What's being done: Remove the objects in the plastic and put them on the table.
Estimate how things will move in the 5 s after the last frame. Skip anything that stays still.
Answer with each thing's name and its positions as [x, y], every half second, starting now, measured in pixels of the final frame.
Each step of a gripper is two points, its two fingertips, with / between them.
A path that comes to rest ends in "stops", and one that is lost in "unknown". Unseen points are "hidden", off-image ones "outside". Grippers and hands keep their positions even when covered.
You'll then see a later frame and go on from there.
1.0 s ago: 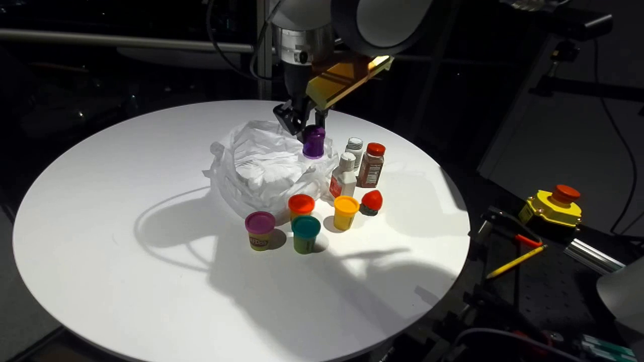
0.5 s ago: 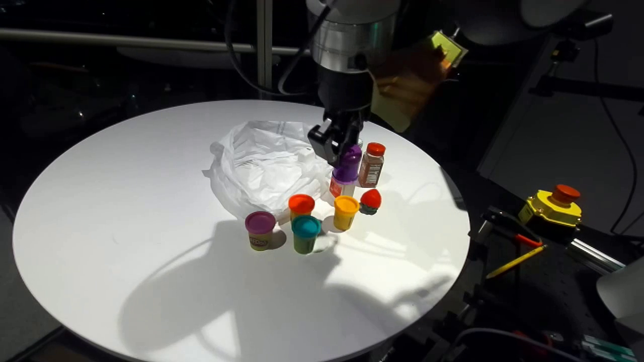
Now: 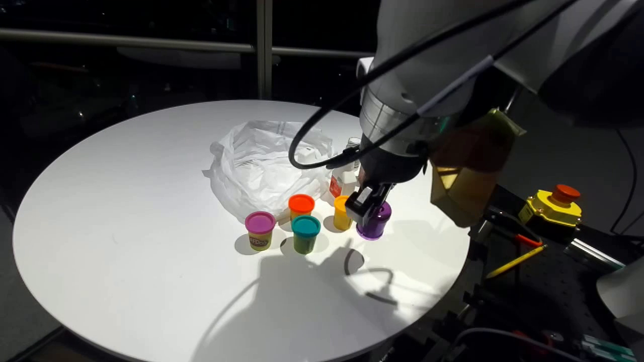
purple plastic cup: [373, 220] [362, 232] [352, 245] stops
gripper: [376, 199]/[361, 220] [365, 223]/[347, 240] [357, 226]/[331, 249] [328, 151]/[288, 180] [299, 127]/[265, 151] [313, 148]/[279, 159] [316, 147]/[281, 147] [316, 148]/[284, 143] [314, 155]/[283, 148] [310, 156]/[292, 151] [305, 150]/[295, 147]

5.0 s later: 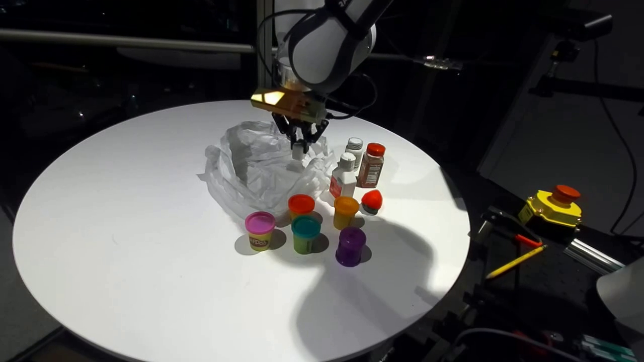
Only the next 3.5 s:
small white charger block: [299, 151] [313, 112] [367, 103] [407, 149] [403, 178] [399, 182] [396, 187] [393, 190]
gripper: [305, 150]/[295, 147] [316, 106]/[303, 104] [377, 101]/[362, 100] [415, 148]/[401, 149] [407, 178]/[394, 181] [404, 177]/[380, 184] [412, 128]/[378, 142] [391, 57]/[357, 81]

